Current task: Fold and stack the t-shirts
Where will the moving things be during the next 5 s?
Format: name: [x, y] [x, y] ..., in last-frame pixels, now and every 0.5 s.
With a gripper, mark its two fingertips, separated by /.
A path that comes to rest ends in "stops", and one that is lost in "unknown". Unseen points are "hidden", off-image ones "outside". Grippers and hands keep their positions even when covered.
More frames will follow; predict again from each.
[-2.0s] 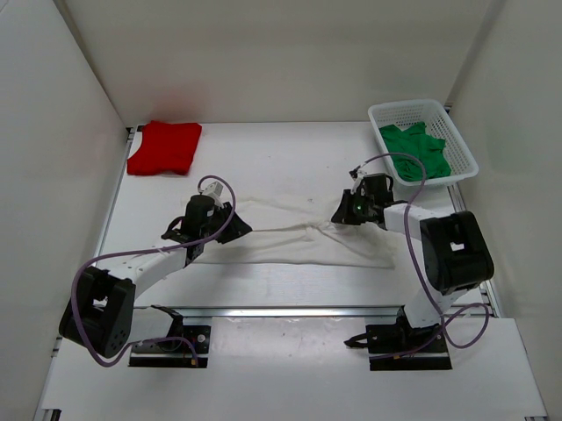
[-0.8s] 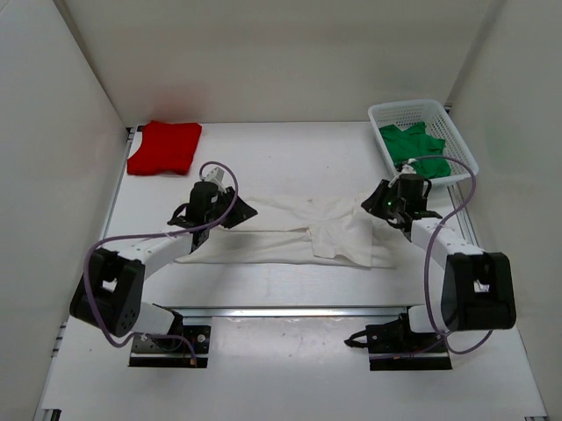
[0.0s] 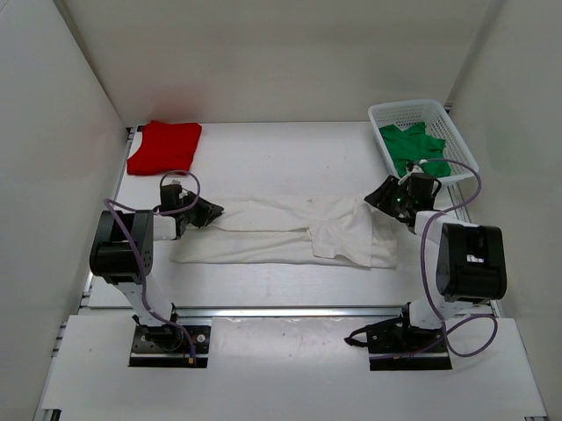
robot's left gripper: [221, 211]/[222, 208] [218, 211]/[219, 209] [208, 210]/[209, 208] [205, 210]/[205, 208] [212, 203]/[213, 201] [209, 206]/[210, 204] [204, 206]/[205, 204] [196, 206]/[196, 204] [193, 206]/[194, 205] [193, 206]/[193, 204] [226, 195]/[228, 193]
robot's right gripper: [366, 198]/[373, 202] [365, 204]/[368, 205] [381, 208]/[382, 209] [380, 210]/[384, 213] [368, 185]/[374, 187] [367, 195]/[373, 196] [364, 195]/[370, 197] [369, 198]/[371, 198] [389, 195]/[391, 196] [392, 198]/[397, 201] [375, 197]/[377, 198]

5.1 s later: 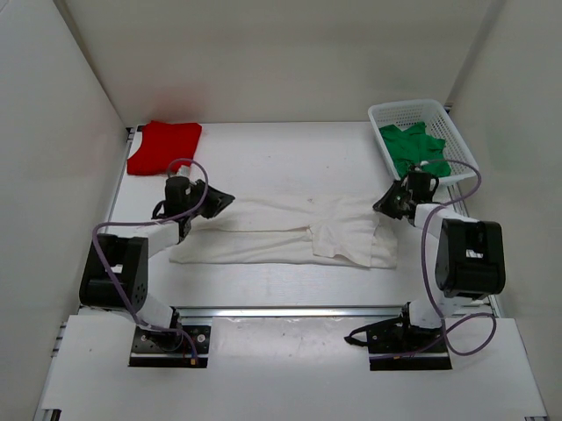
white t-shirt: [285, 231] [285, 226] [279, 212] [274, 195] [273, 189] [275, 192] [291, 206] [309, 217] [304, 213] [295, 216] [296, 220]
robot's left gripper: [230, 199]/[232, 197] [206, 227]/[207, 224] [213, 198]/[215, 195] [239, 233]/[243, 231] [234, 226]/[240, 224] [230, 232]/[236, 231] [241, 246]/[248, 245] [253, 272]/[261, 272] [255, 272]/[255, 272] [244, 276]/[254, 274] [241, 287]/[250, 286]
robot's right gripper: [375, 205]/[377, 206] [374, 198]/[377, 200] [337, 213]/[339, 214] [306, 151]/[309, 152] [281, 203]/[287, 203] [263, 222]/[269, 223] [329, 236]/[331, 237] [342, 228]/[351, 233] [324, 193]/[326, 193] [330, 219]/[341, 222] [329, 277]/[340, 279]

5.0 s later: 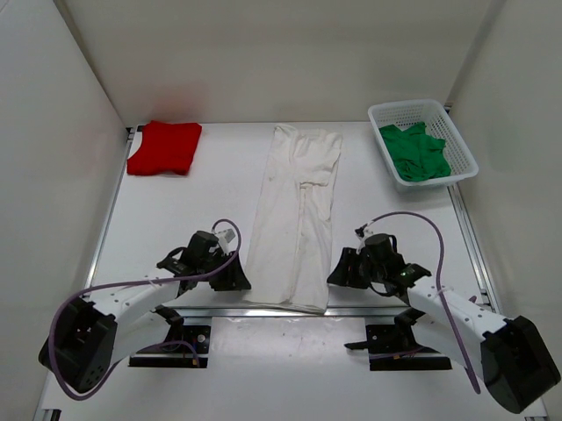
white t-shirt: [296, 220] [296, 221] [296, 223] [301, 195] [300, 187] [301, 185] [301, 185] [299, 183] [296, 174] stops
robot's left gripper: [242, 287]/[250, 287] [244, 296]/[248, 296] [246, 295]/[246, 295] [261, 219]/[261, 219] [265, 190]/[265, 190] [255, 178]/[261, 174] [268, 226]/[272, 224] [266, 238]/[269, 235] [252, 244]/[258, 241] [252, 229]/[260, 223] [259, 221]/[260, 221]
robot's right gripper: [328, 279]/[339, 281] [322, 296]/[330, 298] [320, 302]/[322, 302] [337, 226]/[339, 227] [336, 194]/[338, 195] [338, 186]/[345, 190] [300, 209]/[302, 209] [298, 191]/[300, 191] [306, 167]/[308, 167] [334, 216]/[345, 219] [330, 219]/[334, 221]

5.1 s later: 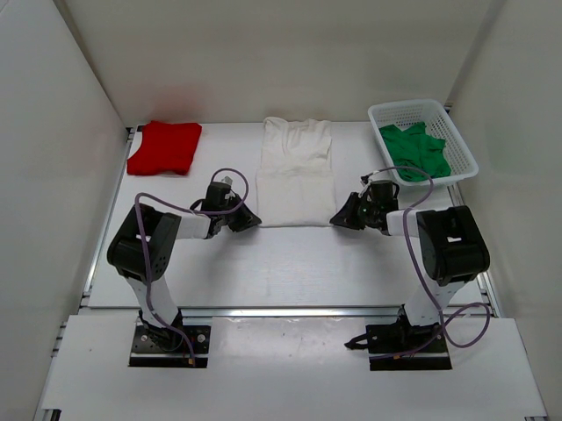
white t-shirt: [296, 174] [292, 202] [292, 214] [296, 188] [294, 178] [294, 178] [306, 163] [244, 159] [144, 161] stops
robot's left gripper: [260, 221]/[260, 221] [247, 251]/[247, 251] [242, 233]/[242, 233] [250, 166]/[250, 166] [230, 159]/[239, 151] [258, 188]/[267, 182] [282, 167]/[282, 167] [200, 110]/[200, 110] [160, 197]/[162, 175] [234, 170]/[248, 157] [277, 257]/[297, 256]
robot's right gripper: [331, 220]/[333, 221] [326, 251]/[328, 252] [334, 235]/[336, 236] [329, 149]/[330, 150] [325, 132]/[335, 137] [328, 157]/[345, 159] [331, 200]/[345, 204] [333, 216]/[345, 220] [322, 222]/[335, 225] [363, 160]/[365, 161] [406, 155]/[425, 162]

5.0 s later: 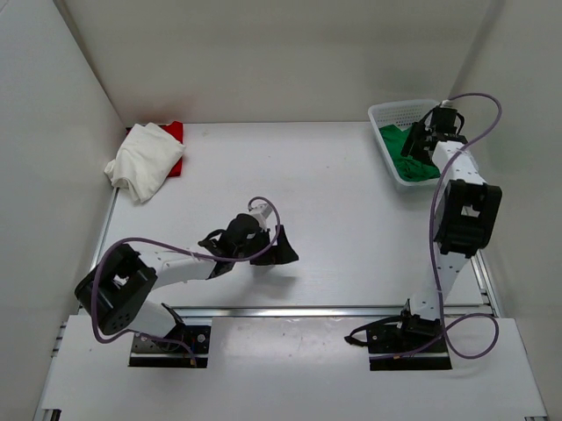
green t-shirt: [415, 153] [418, 144] [425, 118] [347, 158] [285, 240] [288, 240] [288, 240] [285, 227] [279, 214] [273, 221] [275, 222]
robot's left gripper: [277, 257]/[297, 256] [285, 255]/[292, 255] [280, 242]/[285, 242] [231, 206]/[237, 202] [230, 220]/[236, 216] [238, 248]/[250, 245] [243, 256]/[257, 255] [242, 236]/[253, 233] [224, 205]/[234, 201] [219, 219]/[231, 214] [203, 250]/[213, 242]
robot's right gripper: [406, 155]/[425, 162] [414, 163]/[416, 164] [437, 97]/[440, 98] [352, 82]/[355, 81] [323, 207]/[333, 208] [323, 281]/[335, 280] [325, 270]/[327, 270] [321, 198]/[324, 198] [279, 122]/[281, 121] [321, 142]/[329, 142] [306, 205]/[309, 204]

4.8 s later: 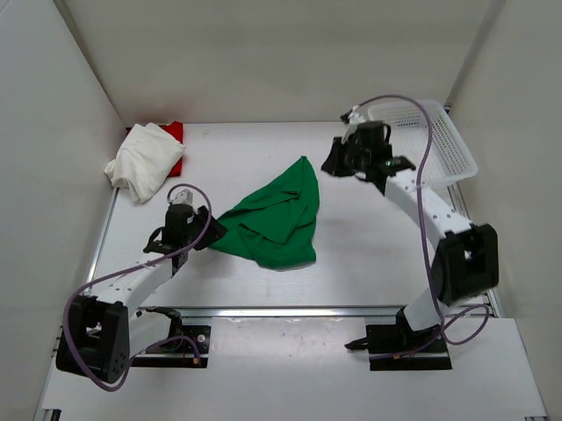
green t-shirt: [275, 222] [275, 222] [275, 222] [275, 222] [275, 222] [275, 196] [300, 210] [284, 202] stops
robot's left gripper: [214, 235]/[225, 229] [207, 246]/[215, 239] [216, 242]/[216, 242] [219, 229]/[219, 229] [221, 230]/[221, 230] [203, 192]/[203, 192] [190, 188]/[190, 188] [192, 195]/[192, 195] [202, 197]/[202, 197] [204, 201]/[204, 201] [209, 203]/[209, 203]
robot's right gripper: [322, 168]/[324, 168] [302, 229]/[310, 228] [287, 236]/[297, 236] [278, 213]/[289, 214] [285, 225]/[287, 225] [318, 118]/[320, 117] [354, 112]/[355, 113] [322, 128]/[331, 129] [322, 260]/[337, 260] [338, 248]/[341, 248] [332, 257]/[343, 259]

